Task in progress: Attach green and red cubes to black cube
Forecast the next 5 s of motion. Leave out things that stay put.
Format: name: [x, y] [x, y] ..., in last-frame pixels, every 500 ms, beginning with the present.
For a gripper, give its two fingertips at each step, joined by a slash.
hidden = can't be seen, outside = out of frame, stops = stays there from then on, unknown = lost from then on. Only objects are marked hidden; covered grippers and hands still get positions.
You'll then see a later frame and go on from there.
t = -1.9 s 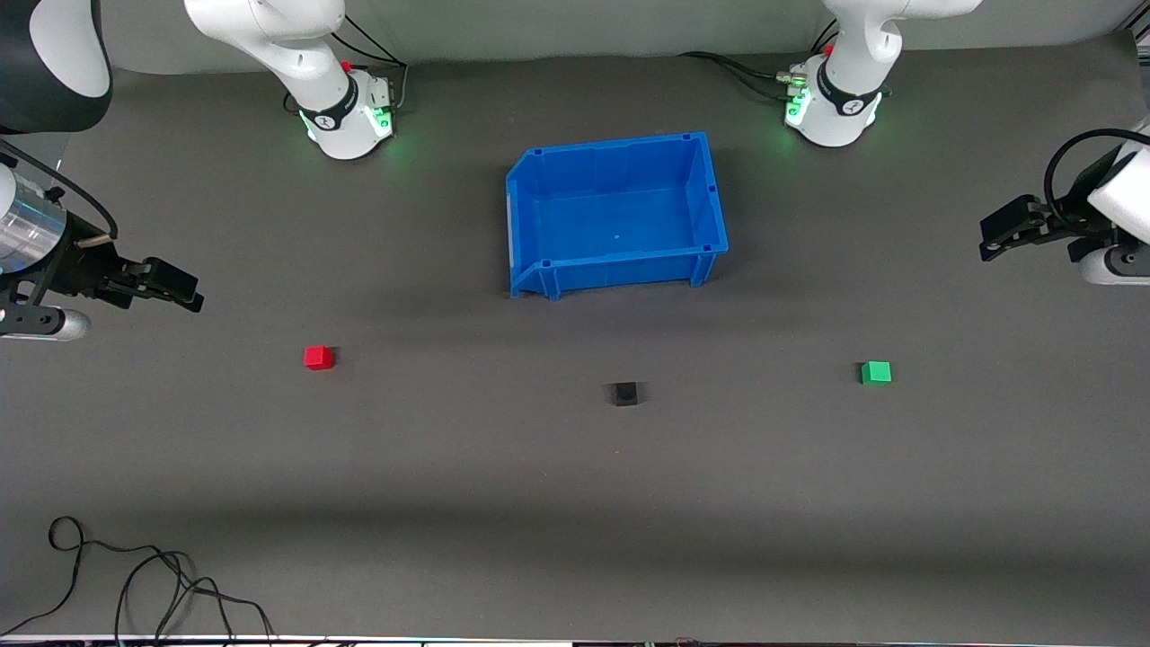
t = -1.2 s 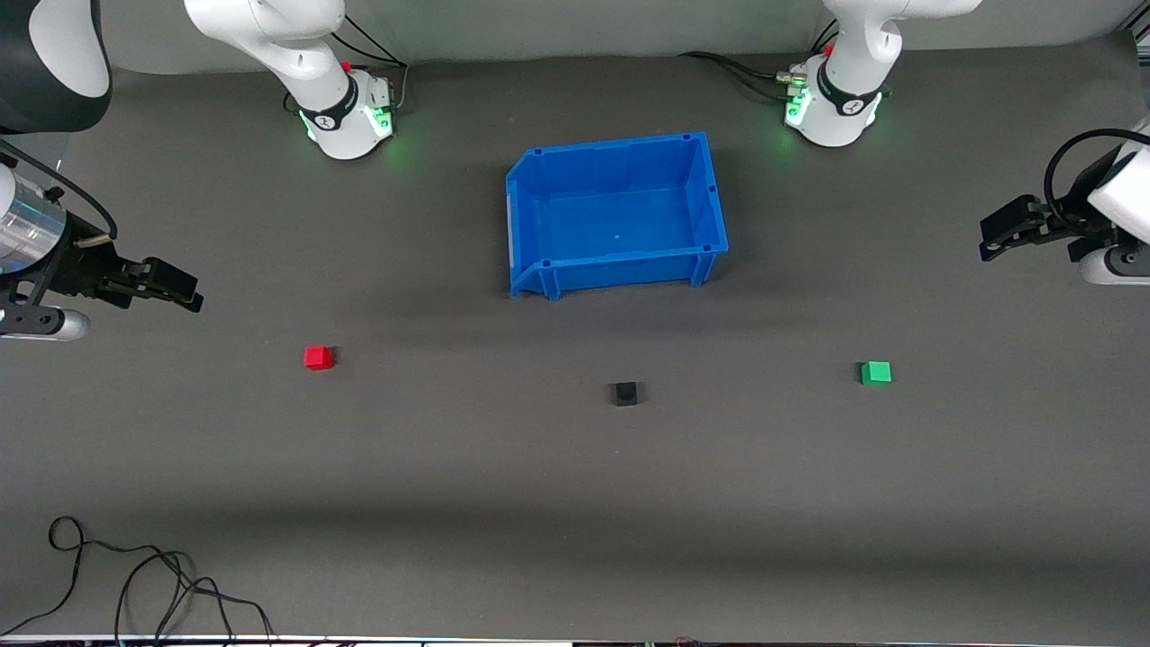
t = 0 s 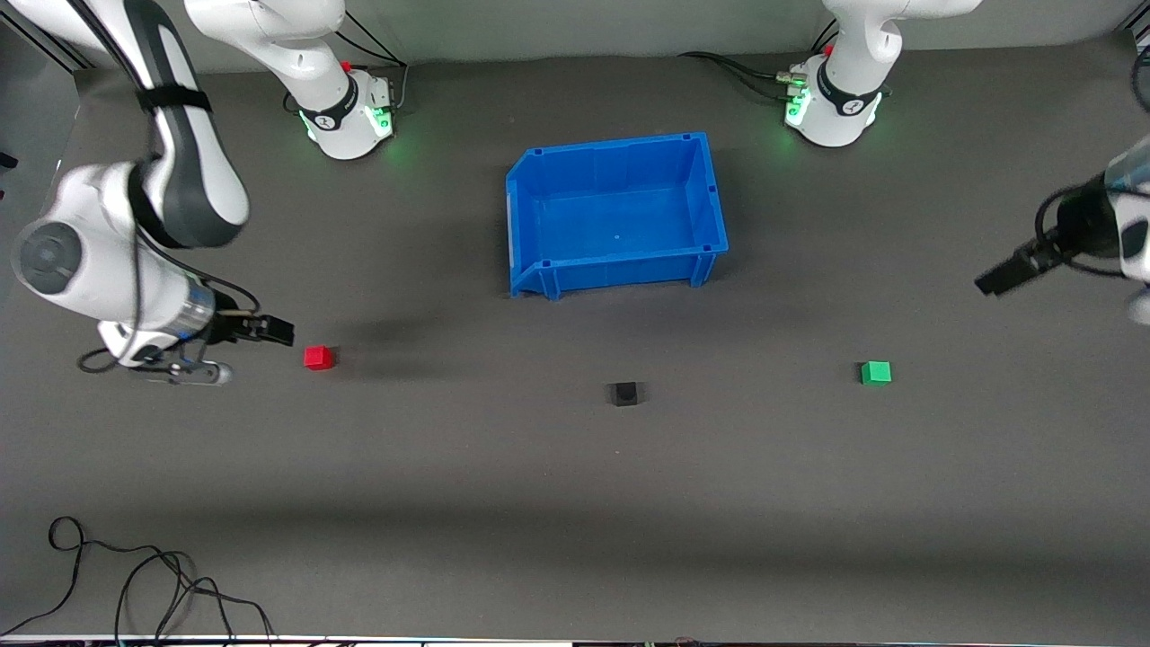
red cube: [318, 358] [318, 358] hidden hidden hidden hidden [318, 359] [318, 360] [337, 379] [397, 396] [458, 413]
green cube: [875, 372] [875, 372] [875, 372] [875, 372] [875, 374] [875, 375] [876, 378] [880, 385] [868, 392] [799, 400] [730, 409]
robot's left gripper: [984, 285]/[1043, 248] [973, 365]/[982, 308] [919, 390]/[912, 338] [894, 400]/[885, 352] [892, 399]/[883, 352] [888, 396]/[881, 355] [882, 386]/[879, 368] [887, 397]/[884, 378] [883, 403]/[881, 383] [809, 416]/[805, 396] [727, 424]/[723, 404]
robot's right gripper: [237, 337]/[289, 341] [276, 358]/[322, 362] [298, 369]/[341, 372] [305, 367]/[346, 370] [296, 364]/[338, 366] [308, 365]/[338, 367] [313, 366]/[333, 366] [313, 366]/[331, 367] [321, 383]/[336, 393] [372, 402]/[379, 422] [447, 423]/[448, 444]

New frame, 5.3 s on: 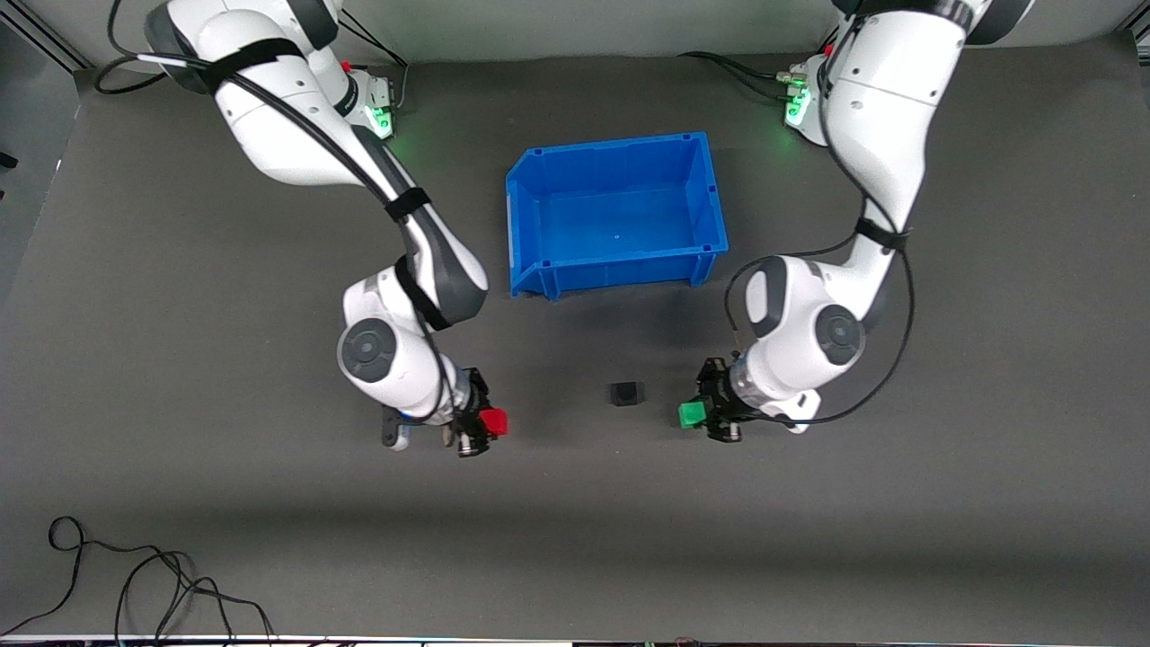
red cube: [492, 422] [521, 414] [550, 406] [571, 401] [579, 403] stops
green cube: [692, 413] [680, 409] [668, 404] [657, 398] [646, 392] [639, 393] [633, 395] [627, 396] stops
black cube: [625, 394] [625, 394] [625, 394] [625, 394] [623, 394] [617, 395] [611, 396] [606, 398] [604, 401] stops
robot's left gripper: [698, 425]/[694, 406] [669, 413]/[666, 395] [664, 413]/[661, 395] [662, 409]/[658, 391] [648, 401]/[645, 383] [642, 405]/[638, 387] [639, 408]/[636, 390] [630, 405]/[626, 387] [627, 407]/[623, 390] stops
robot's right gripper: [490, 416]/[490, 438] [532, 413]/[531, 434] [557, 400]/[556, 421] [567, 392]/[566, 412] [578, 397]/[576, 417] stops

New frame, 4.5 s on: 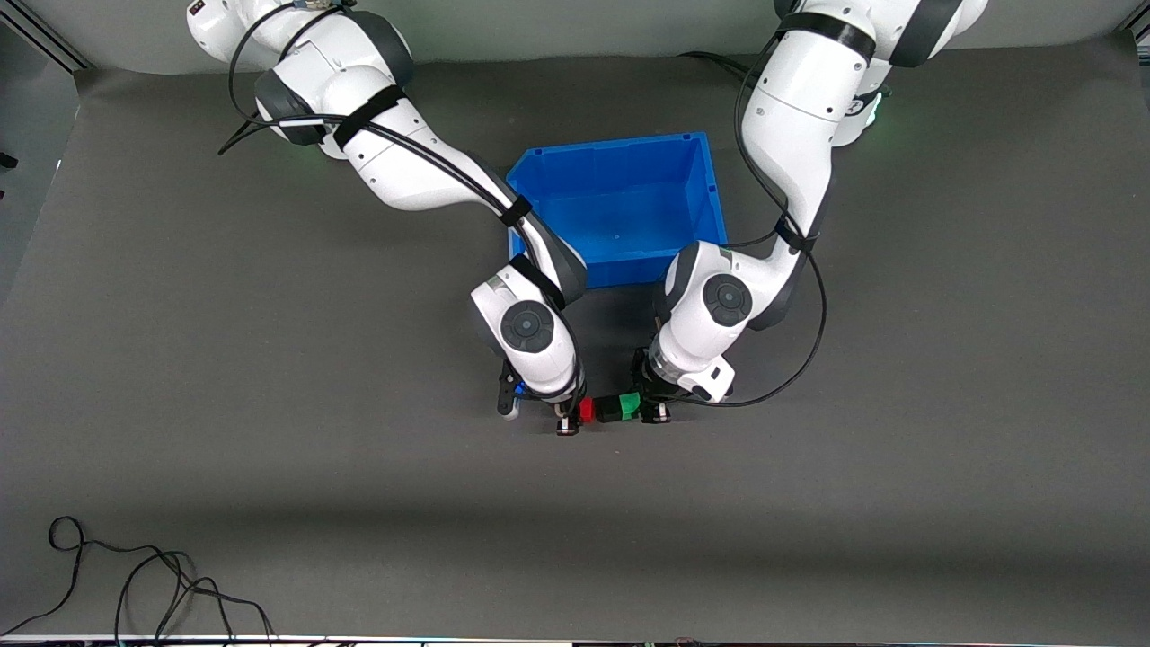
robot's left gripper: [634, 415]/[630, 397] [627, 415]/[623, 397] [654, 434]/[645, 389] [740, 438]/[746, 389] [862, 402]/[899, 361] [950, 352]/[1009, 333] [1006, 288]/[1078, 280] [975, 274]/[1052, 274] [977, 272]/[1053, 274] [980, 259]/[1060, 263] [983, 244]/[1064, 248]
robot's right gripper: [579, 404]/[578, 423] [579, 403]/[577, 424] [576, 396]/[573, 442] [519, 416]/[518, 469] [417, 380]/[425, 441] [272, 313]/[300, 371] [92, 269]/[142, 302] [93, 284]/[155, 299] [92, 284]/[157, 293] [101, 270]/[166, 273] [86, 280]/[152, 281]

